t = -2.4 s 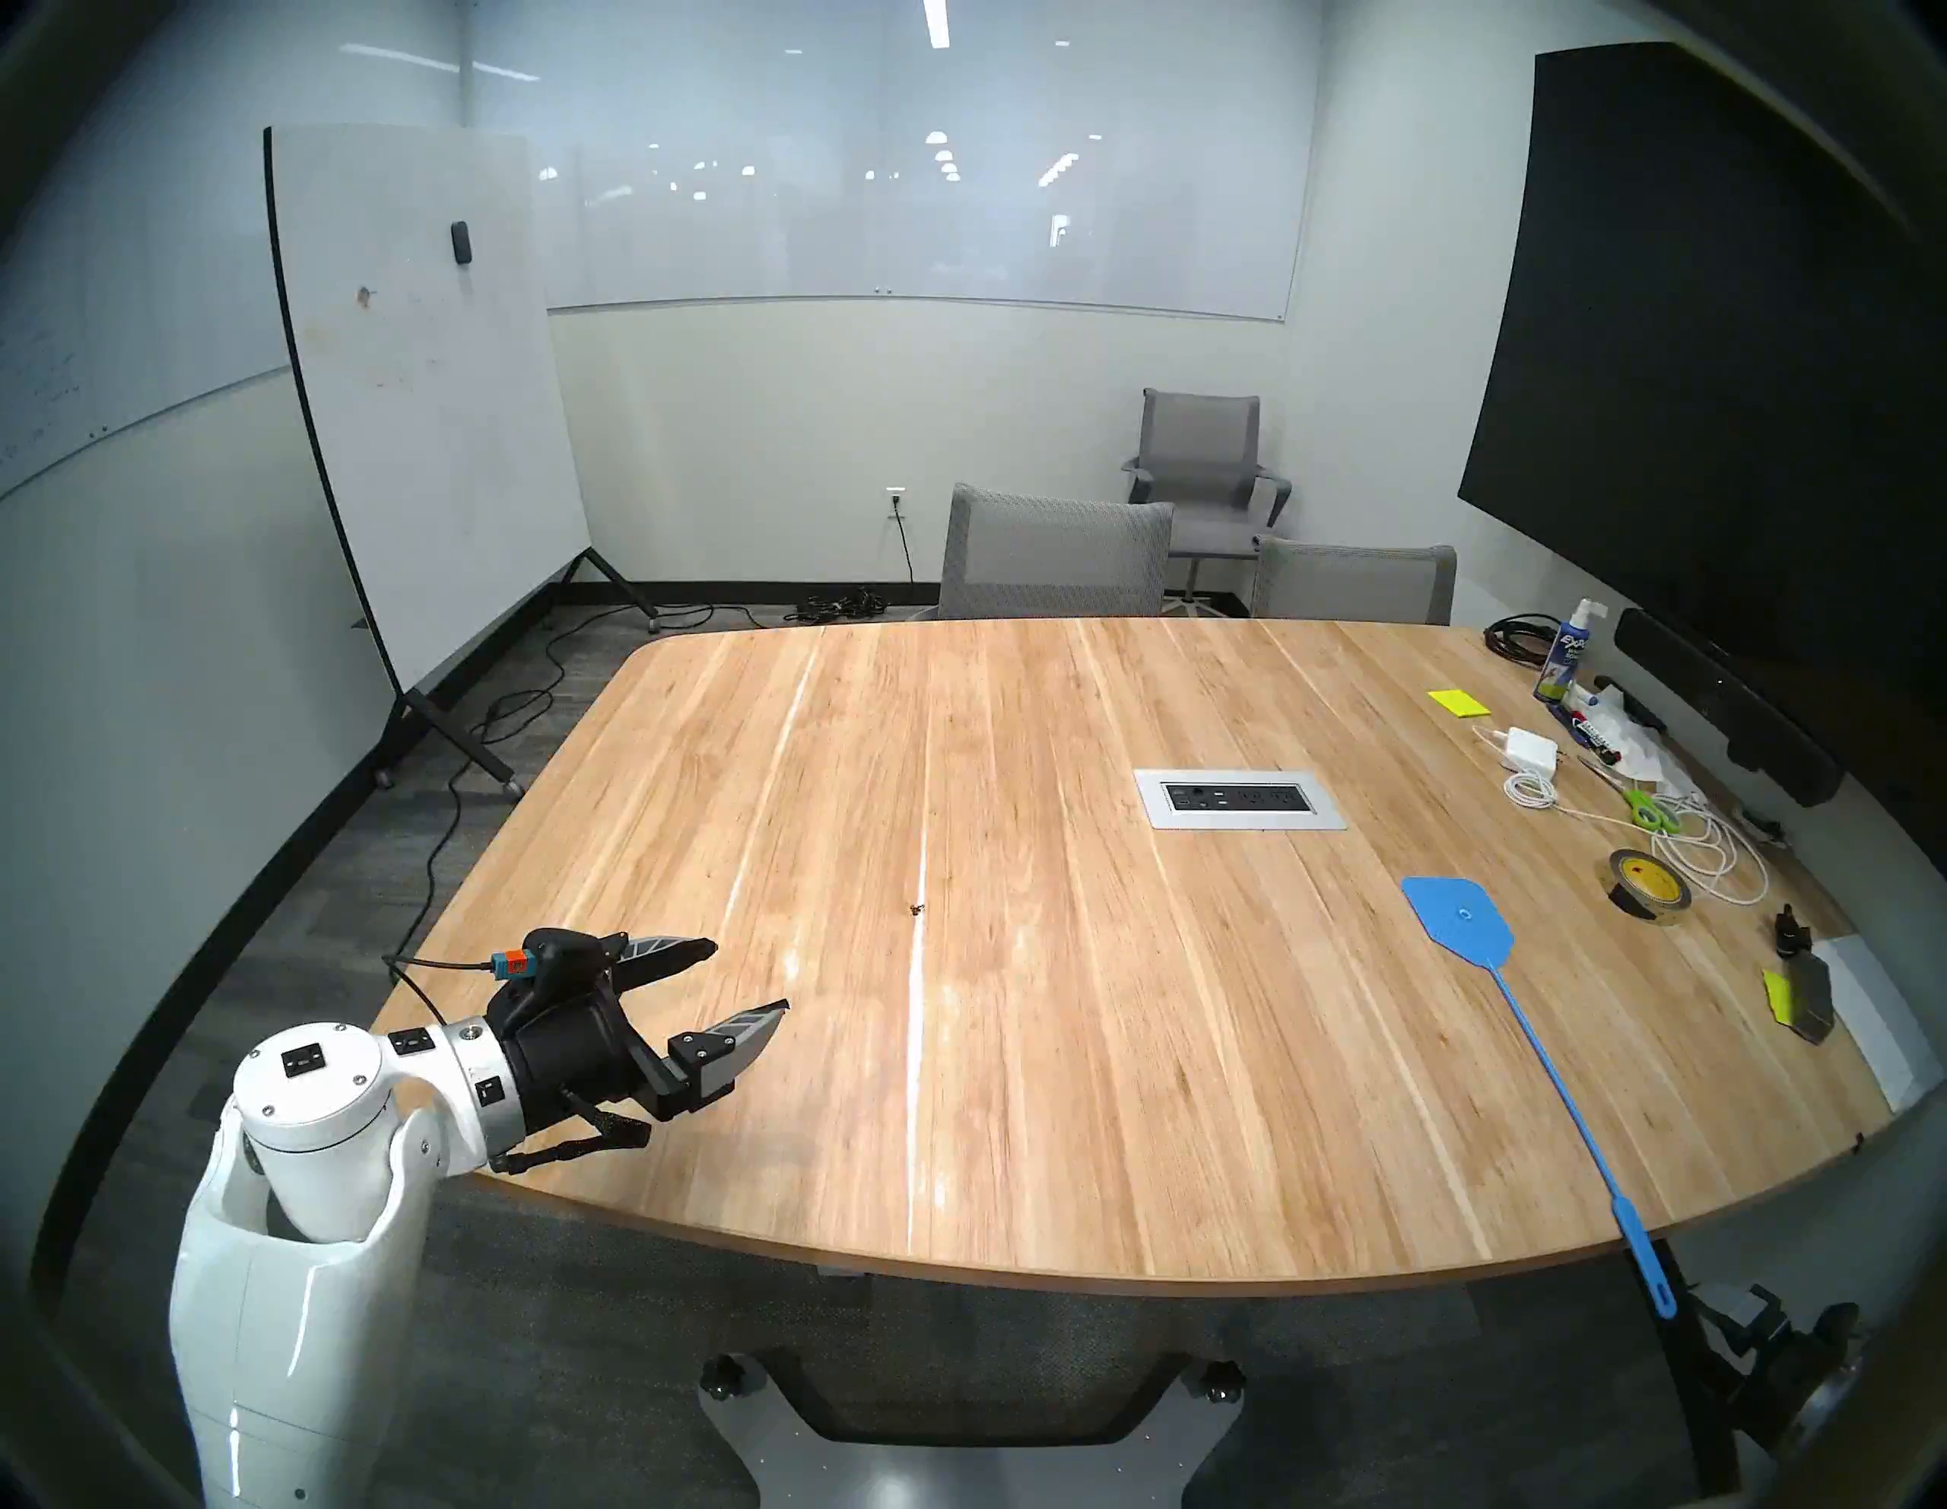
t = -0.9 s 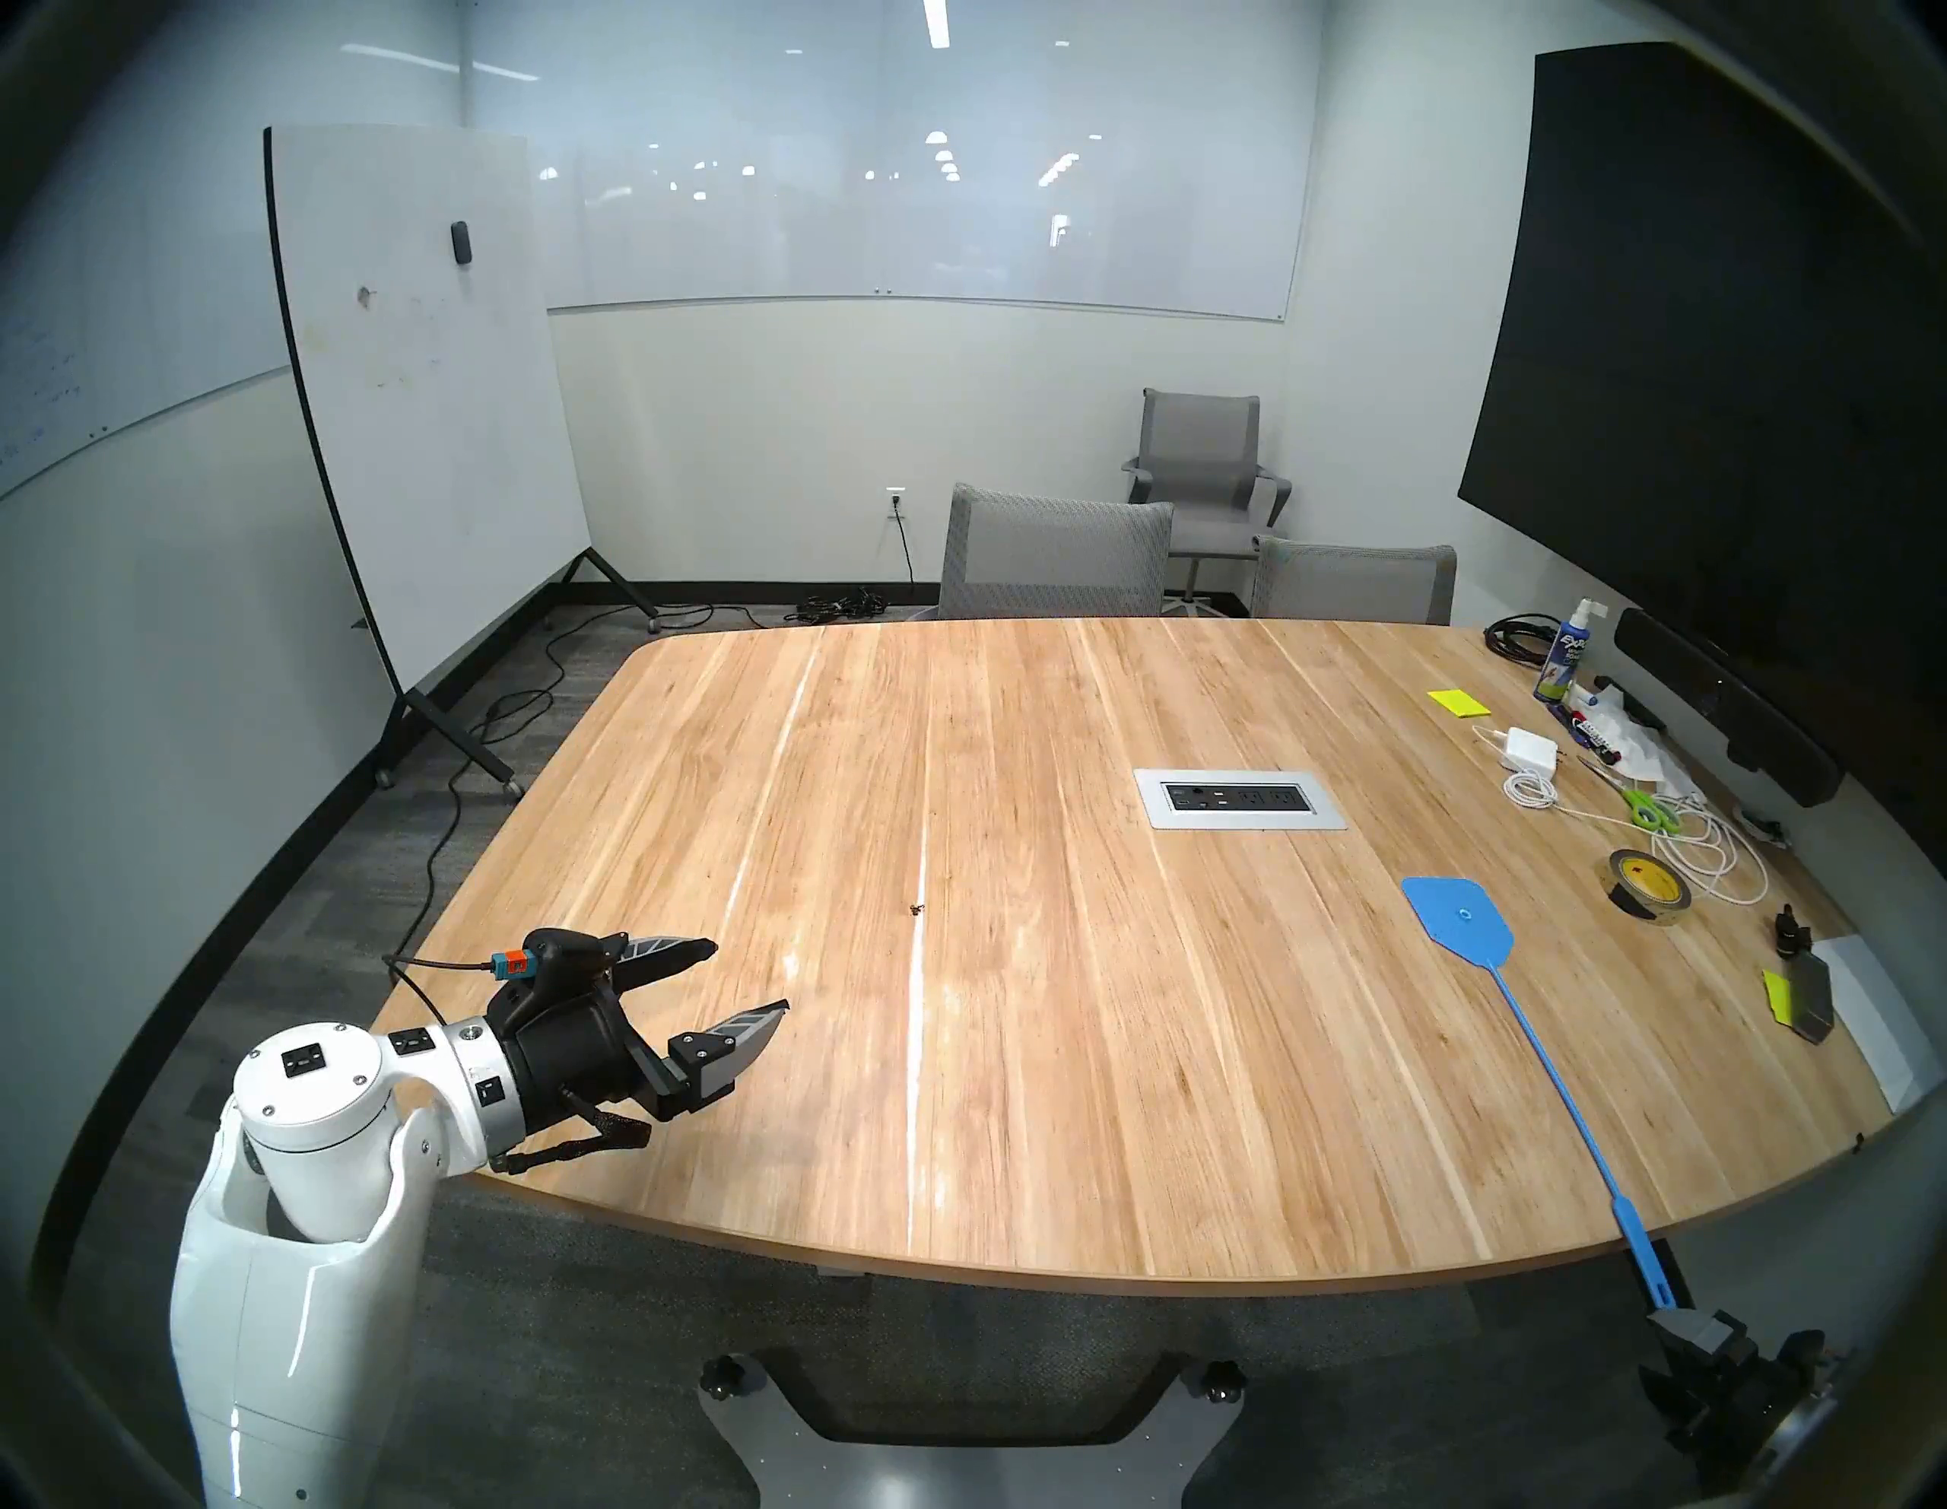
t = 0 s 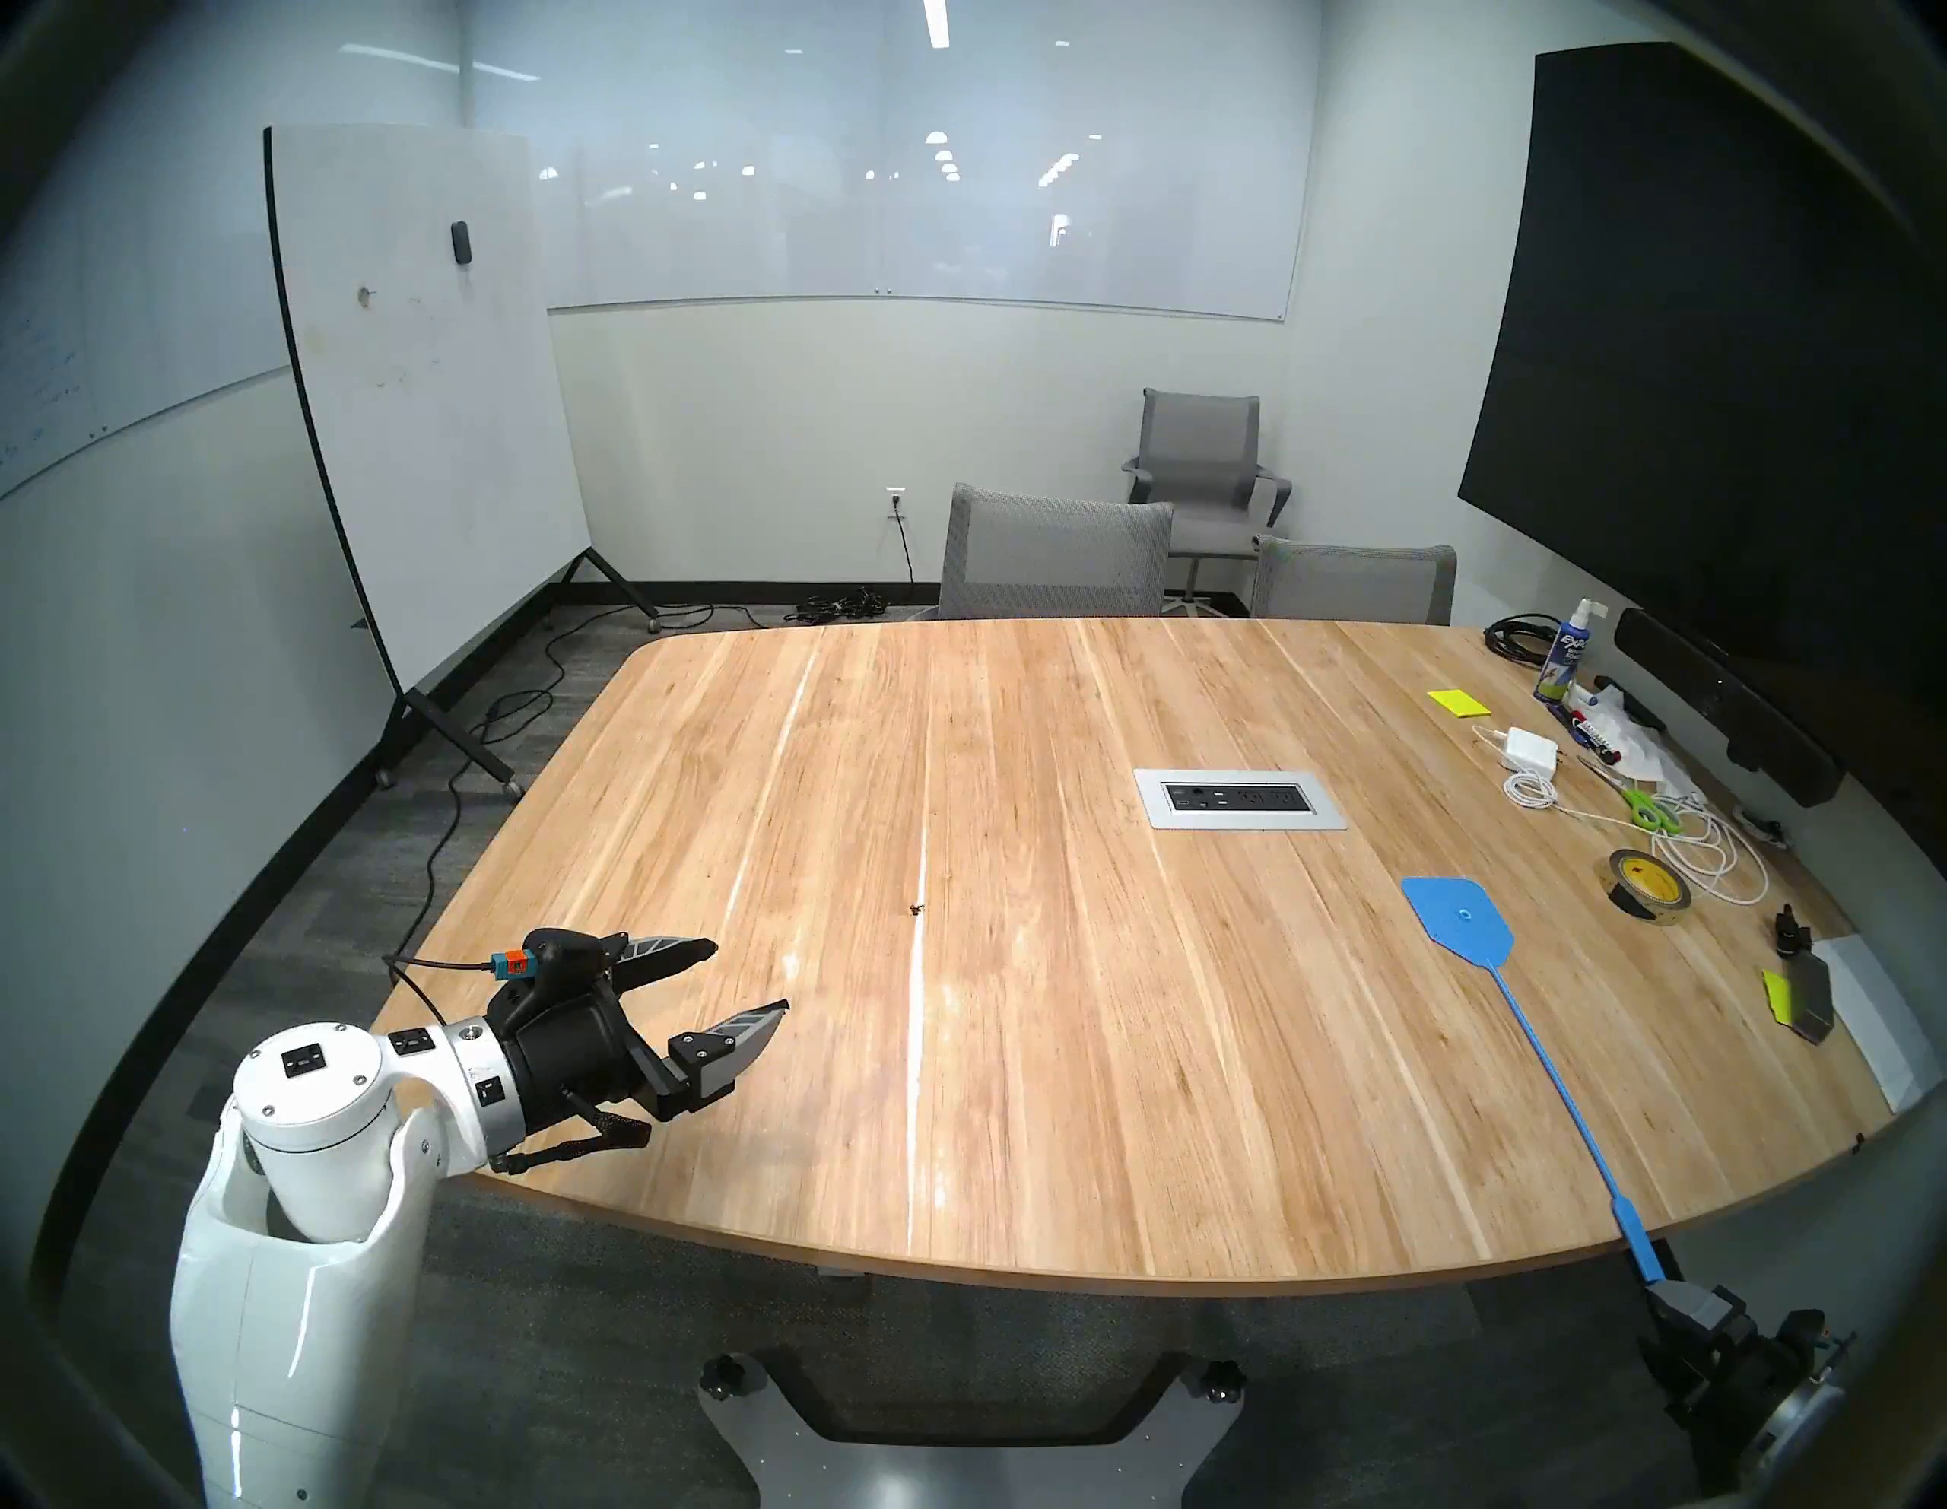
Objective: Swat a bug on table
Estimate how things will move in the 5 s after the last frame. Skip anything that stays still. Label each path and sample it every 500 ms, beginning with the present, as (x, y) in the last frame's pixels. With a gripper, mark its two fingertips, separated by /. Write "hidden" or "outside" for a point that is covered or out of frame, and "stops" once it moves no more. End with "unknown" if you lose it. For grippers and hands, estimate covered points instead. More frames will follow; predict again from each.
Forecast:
robot's right gripper: (1614, 1323)/(1629, 1279) (1618, 1315)/(1633, 1270) (1622, 1310)/(1637, 1264) (1623, 1308)/(1638, 1262) (1623, 1307)/(1639, 1260) (1627, 1299)/(1637, 1269) (1627, 1300)/(1638, 1270) (1626, 1304)/(1643, 1257) (1632, 1294)/(1645, 1258) stops

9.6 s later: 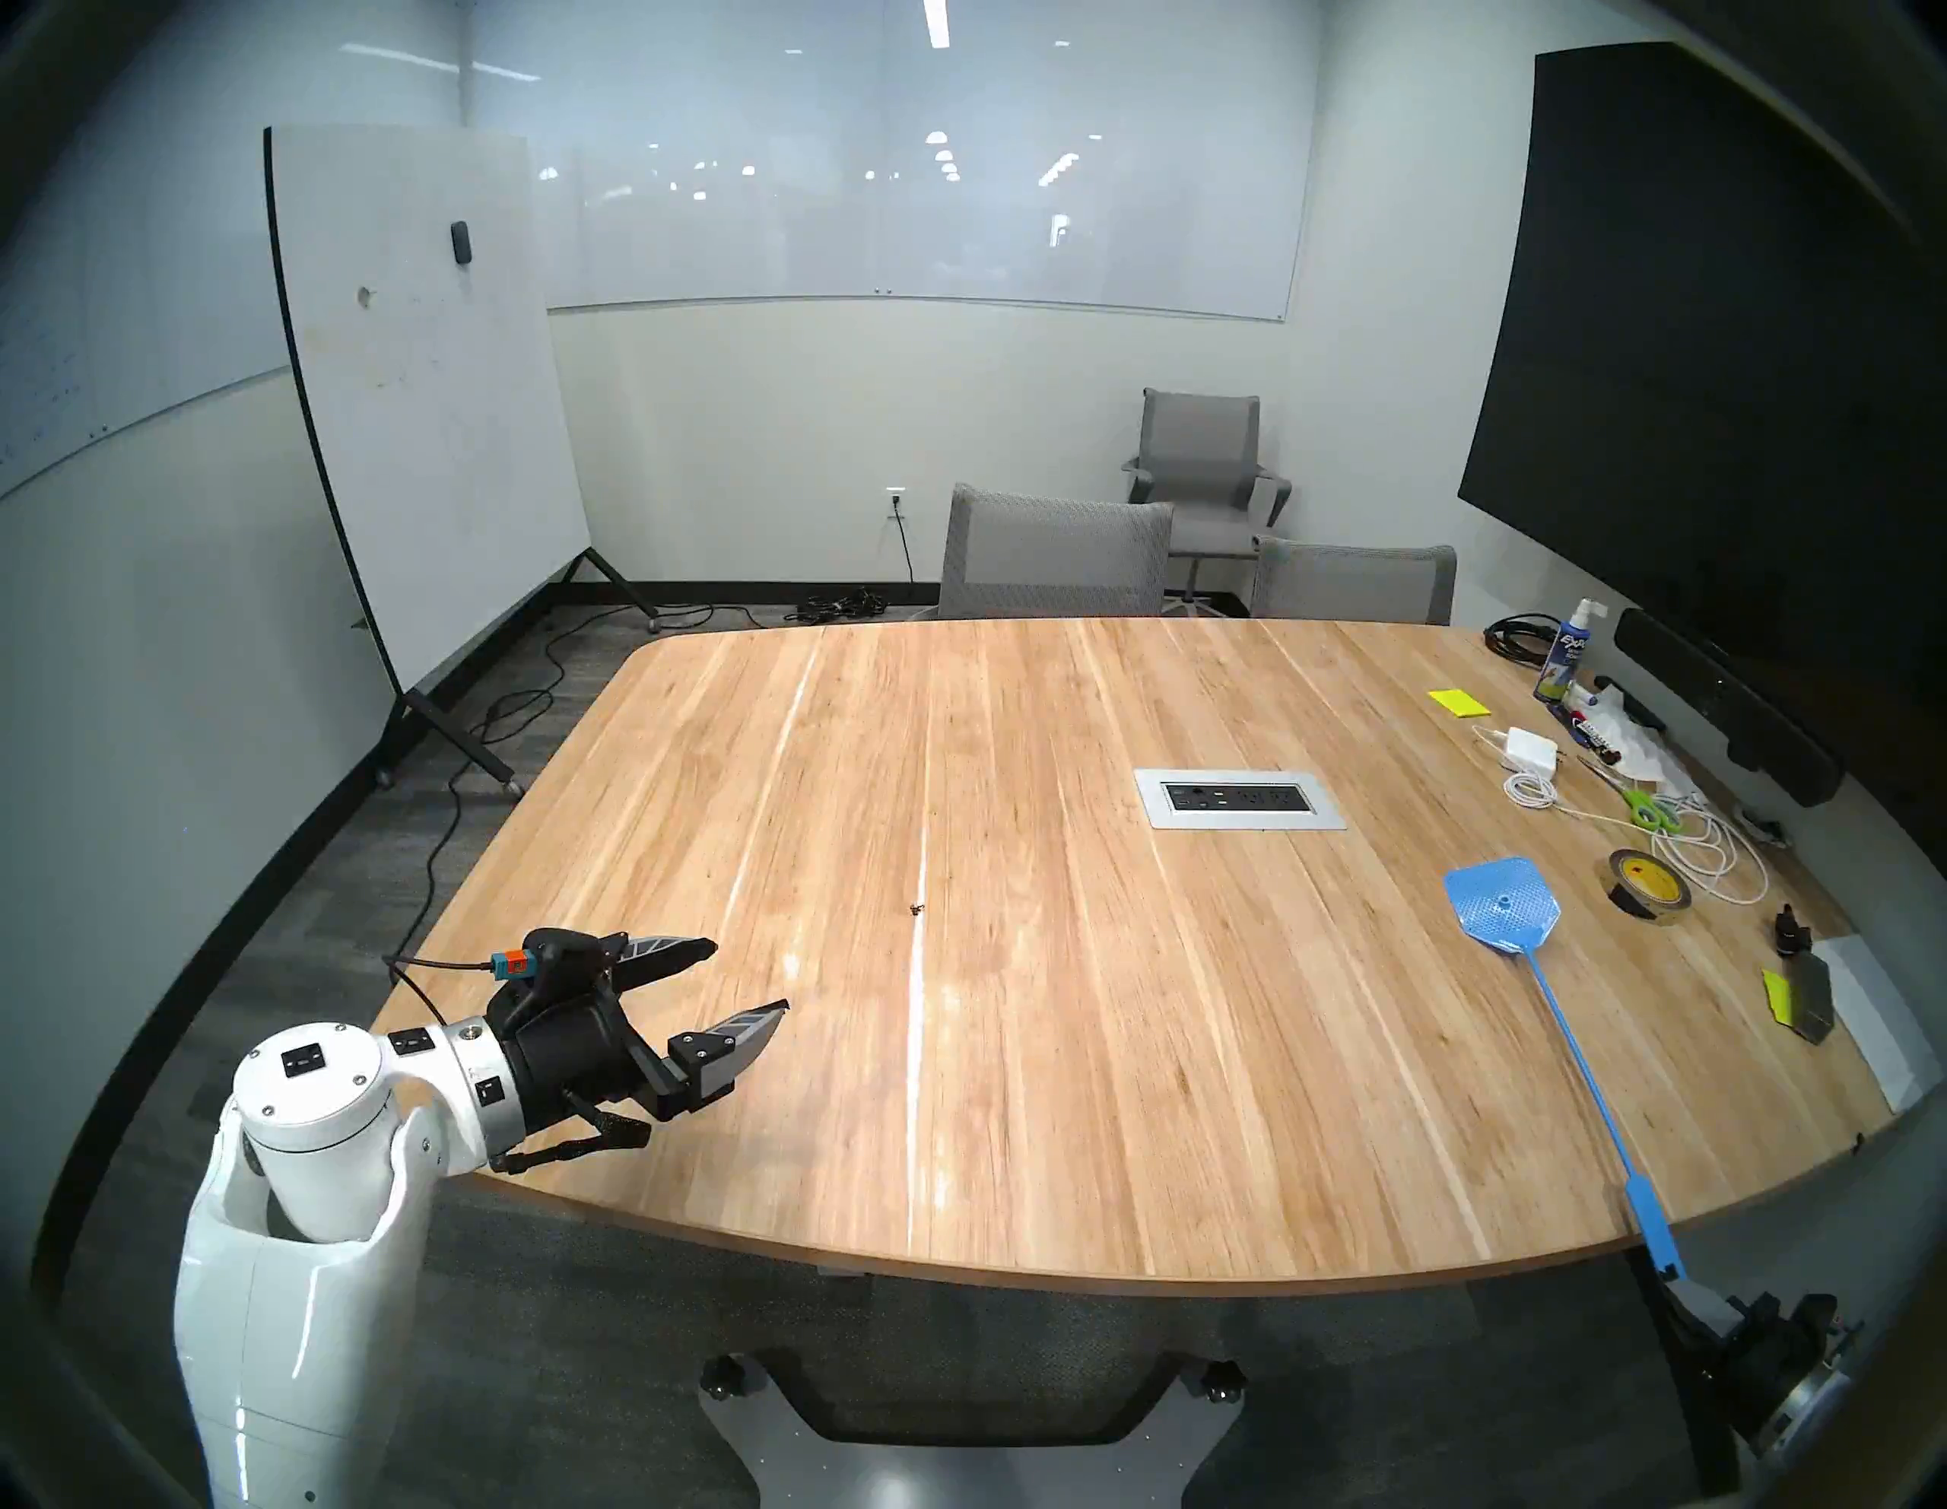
blue fly swatter: (1576, 1050) (1578, 1055) (1578, 1057) (1572, 1049) (1558, 1037) (1526, 1019) (1464, 983) (1423, 944) (1394, 910) (1359, 875) (1342, 847)
robot's right gripper: (1640, 1277)/(1641, 1275) (1639, 1284)/(1640, 1282) (1634, 1289)/(1634, 1287) (1635, 1278)/(1636, 1277) (1639, 1265)/(1639, 1264) (1620, 1252)/(1621, 1251) (1556, 1210)/(1556, 1209) (1516, 1144)/(1516, 1142) (1502, 1096)/(1502, 1094) (1459, 1052)/(1459, 1050) (1446, 1009)/(1446, 1007)

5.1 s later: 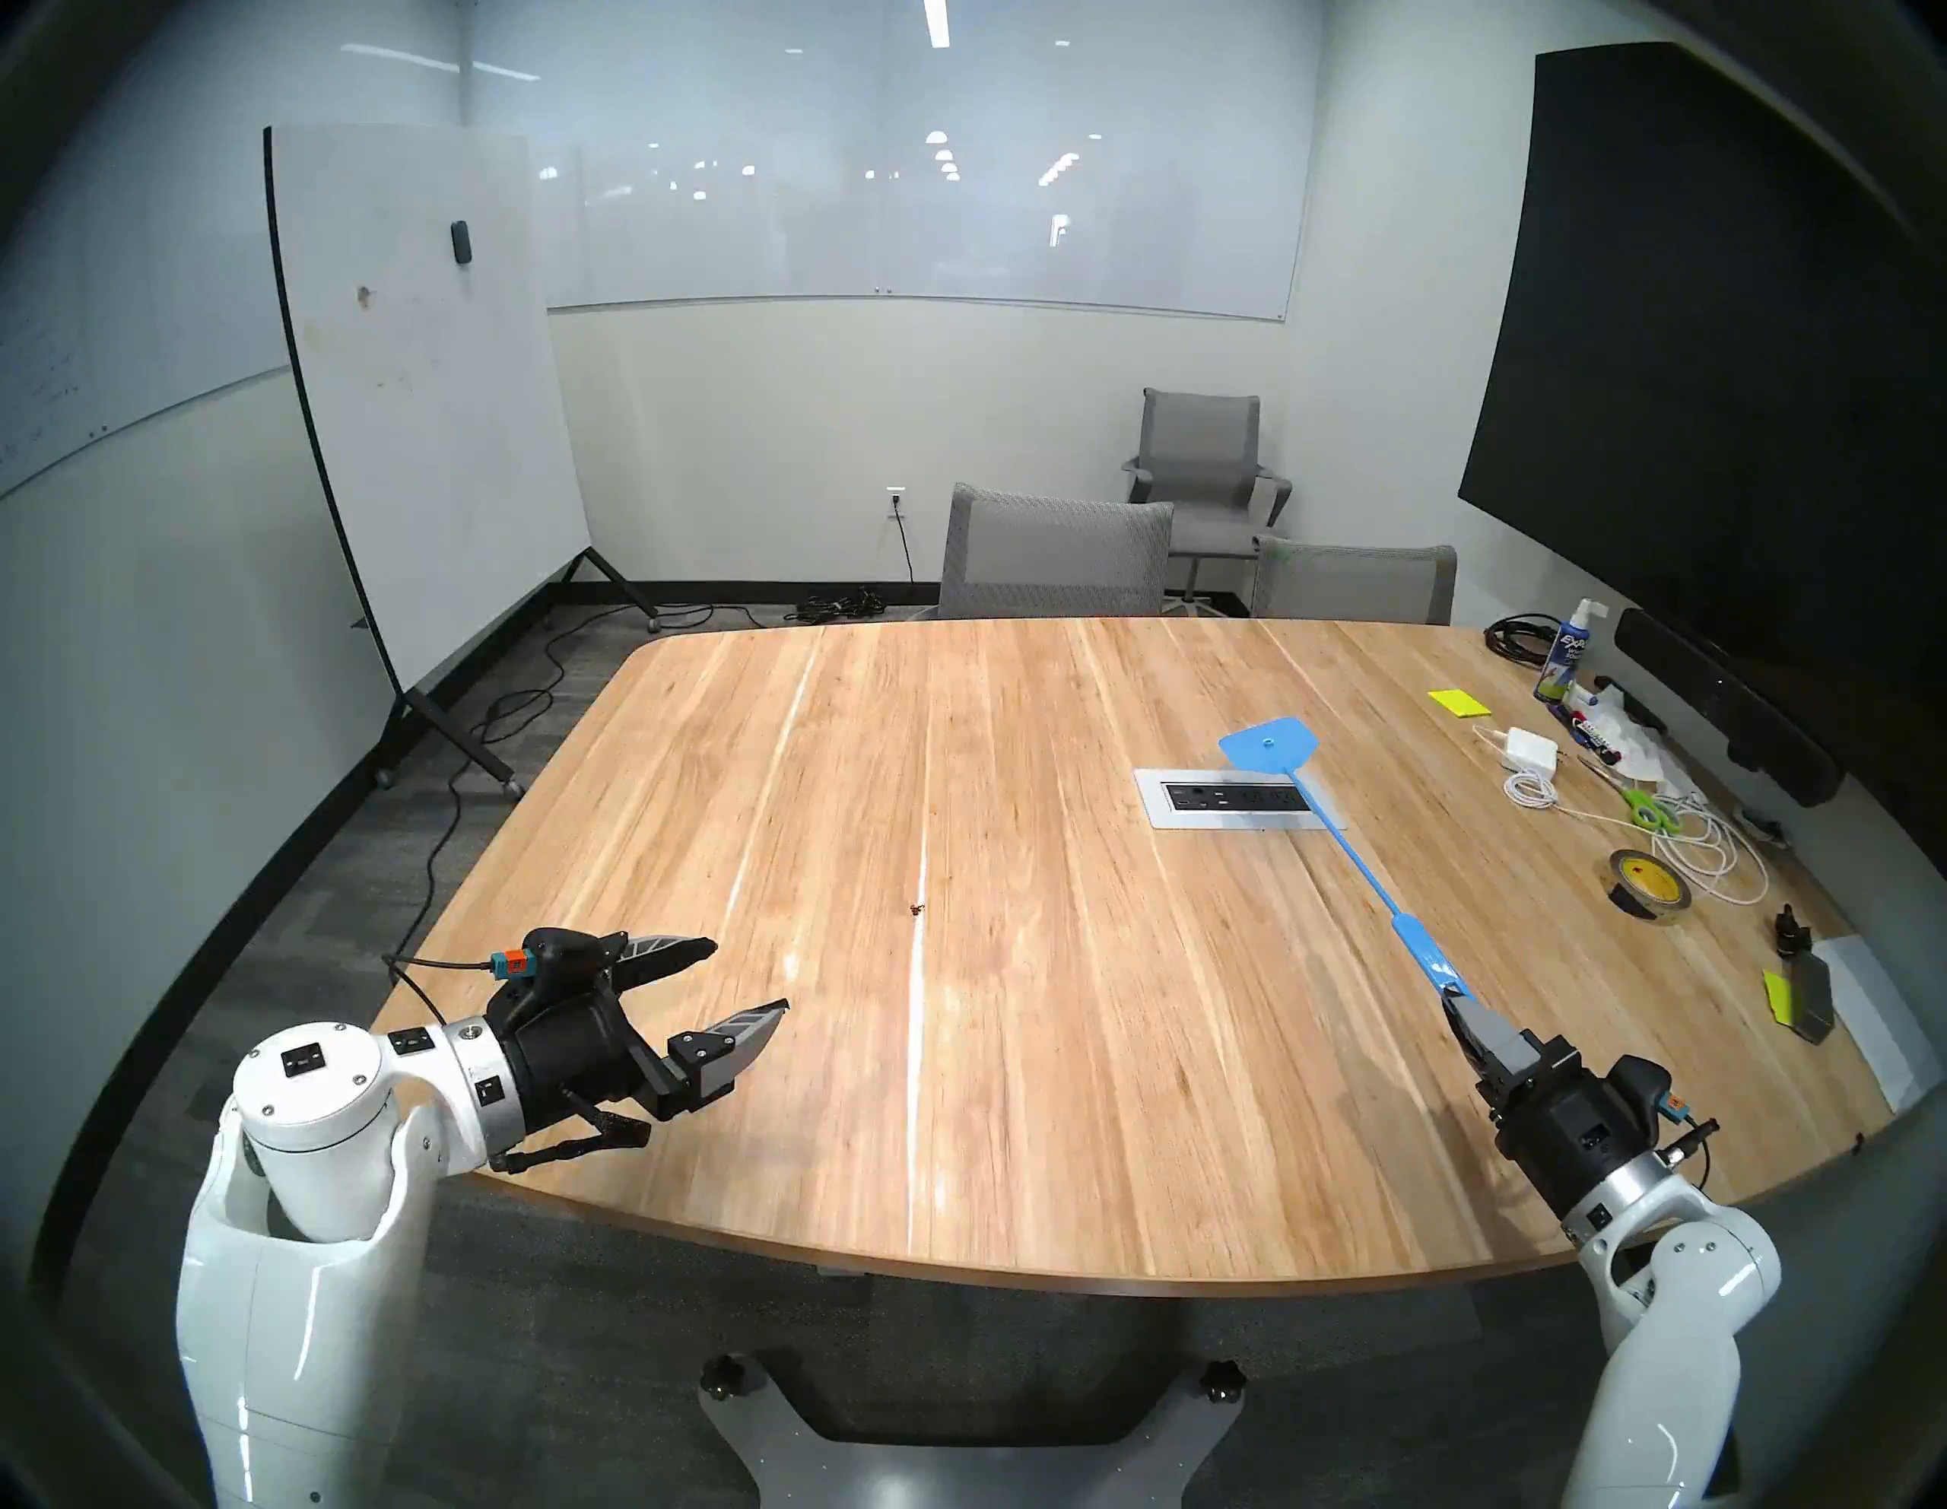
blue fly swatter: (1342, 843) (1320, 791) (1295, 756) (1258, 746) (1236, 762) (1239, 772) (1240, 766) (1234, 760) (1217, 778) (1202, 800) (1210, 823)
robot's right gripper: (1444, 1004)/(1444, 1002) (1421, 950)/(1421, 948) (1395, 903)/(1395, 901) (1361, 889)/(1361, 887) (1342, 905)/(1342, 903) (1358, 927)/(1359, 925) (1363, 917)/(1364, 915) (1360, 911)/(1360, 909) (1351, 934)/(1351, 932) (1344, 949)/(1344, 947) (1359, 971)/(1360, 969)

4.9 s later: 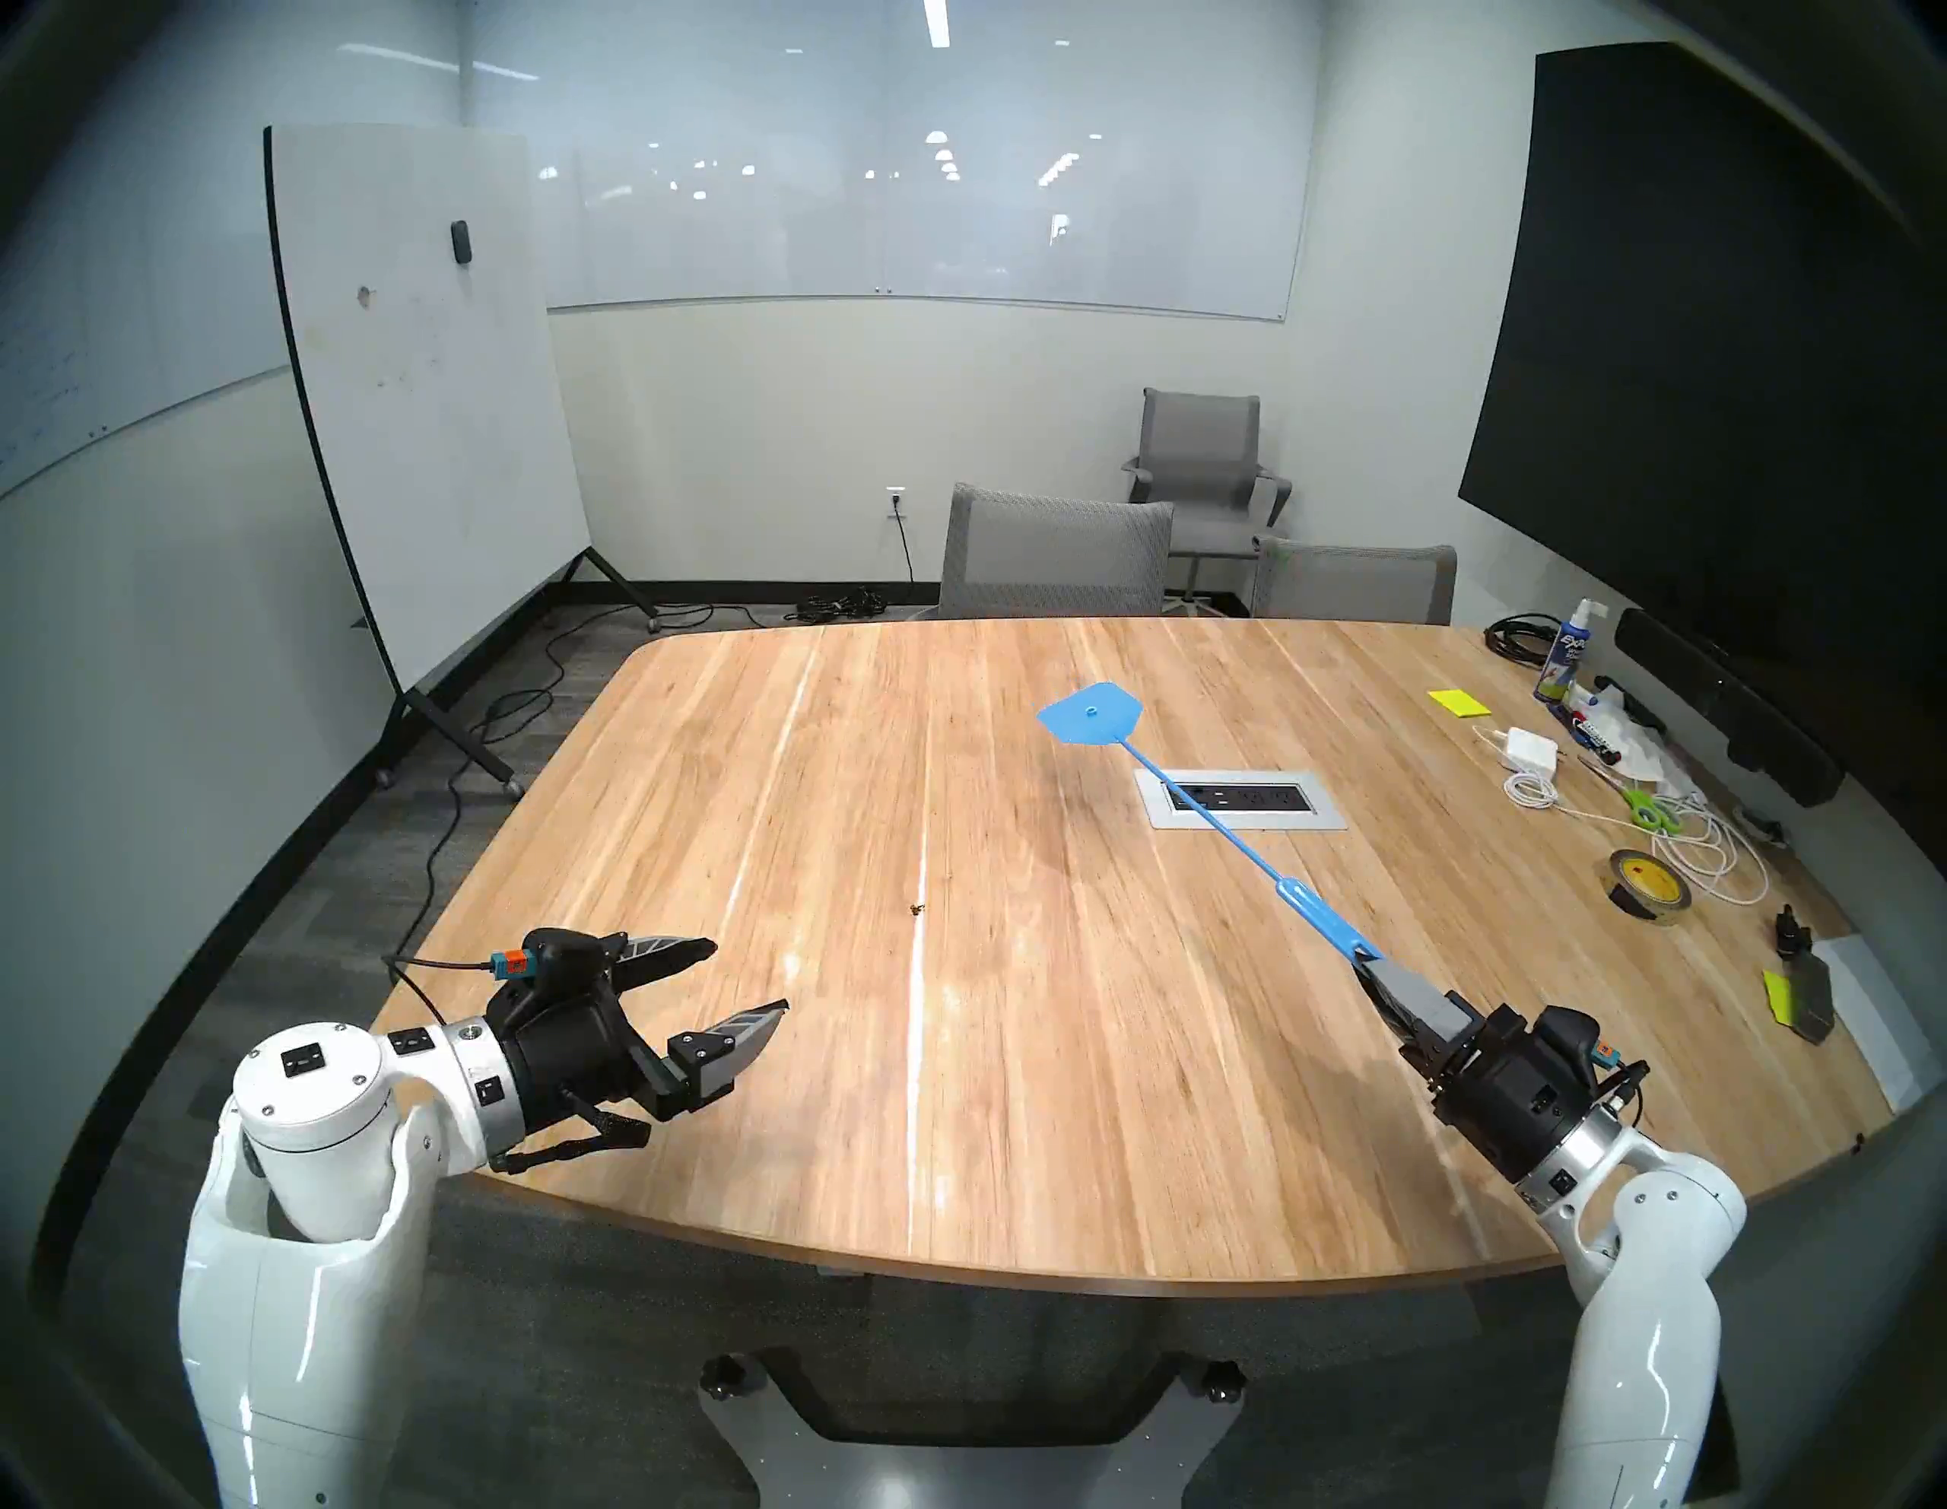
blue fly swatter: (1208, 818) (1217, 840) (1214, 867) (1226, 861) (1196, 901) (1205, 928) (1184, 963) (1193, 992) (1210, 996) (1219, 998) (1227, 1009)
robot's right gripper: (1353, 963)/(1353, 961) (1373, 989)/(1373, 987) (1370, 1011)/(1370, 1010) (1391, 1008)/(1392, 1007) (1377, 1042)/(1377, 1040) (1390, 1079)/(1390, 1078) (1371, 1122)/(1371, 1121) (1395, 1166)/(1395, 1165) (1418, 1176)/(1419, 1175) (1418, 1158)/(1419, 1156) (1445, 1173)/(1446, 1171)

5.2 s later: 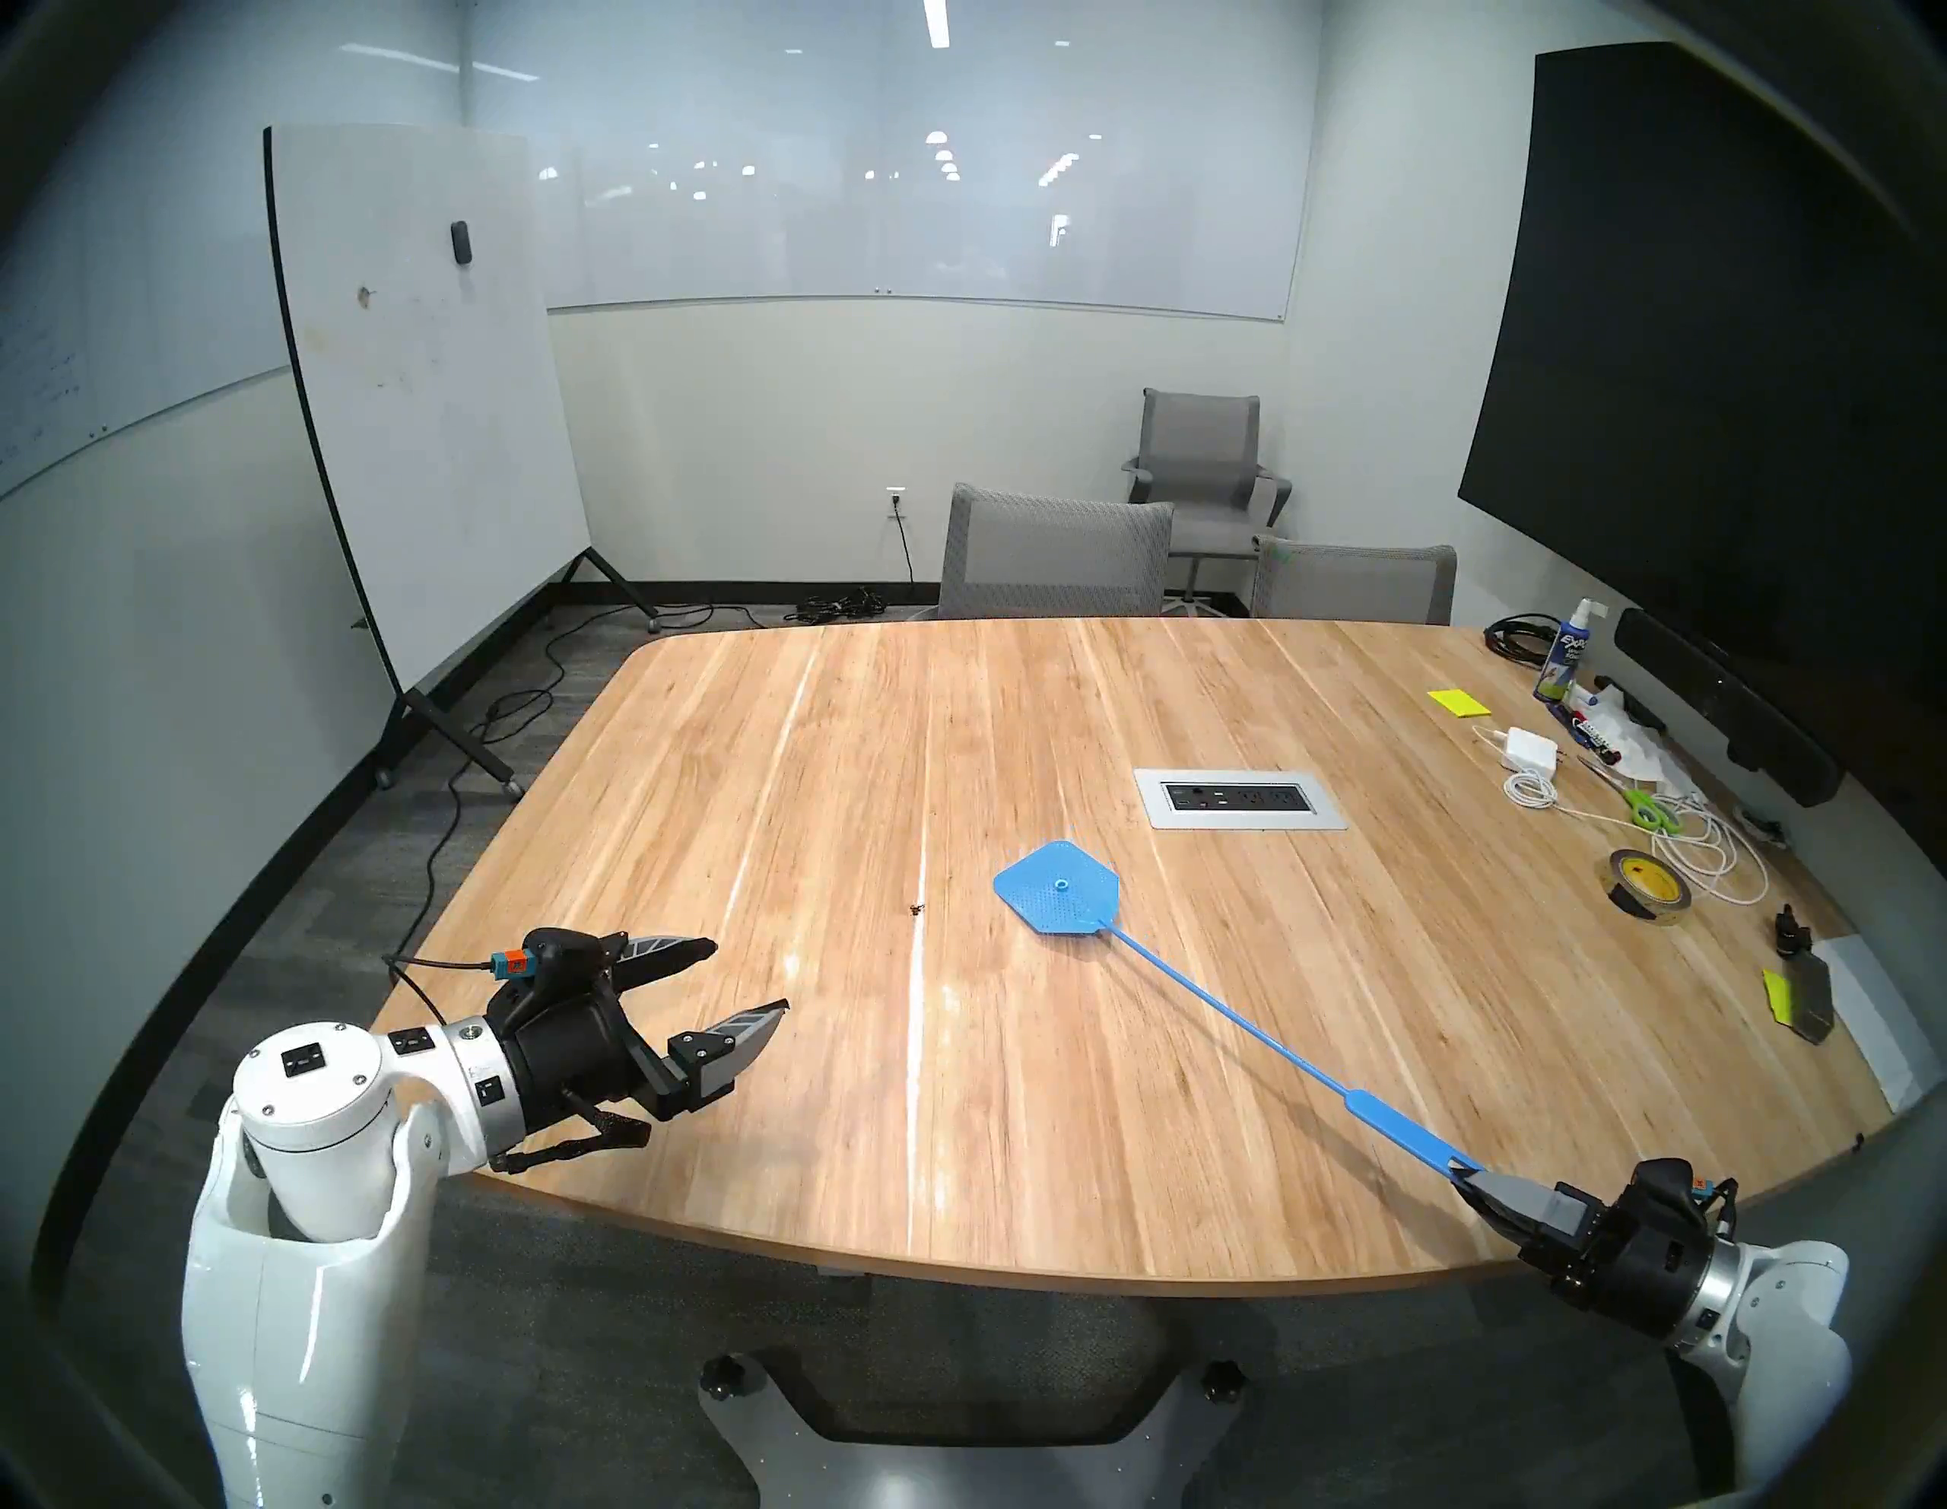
blue fly swatter: (1232, 1016) (1229, 1032) (1216, 1049) (1216, 1061) (1229, 1062) (1247, 1031) (1254, 1013) (1255, 1002) (1254, 994) (1221, 1030) (1212, 1038)
robot's right gripper: (1455, 1182)/(1456, 1180) (1467, 1203)/(1468, 1202) (1459, 1217)/(1460, 1215) (1469, 1228)/(1470, 1226) (1483, 1234)/(1484, 1232) (1519, 1201)/(1521, 1199) (1544, 1167)/(1546, 1165) (1559, 1169)/(1562, 1167) (1563, 1184)/(1565, 1182) (1537, 1234)/(1539, 1232) (1537, 1254)/(1539, 1252)

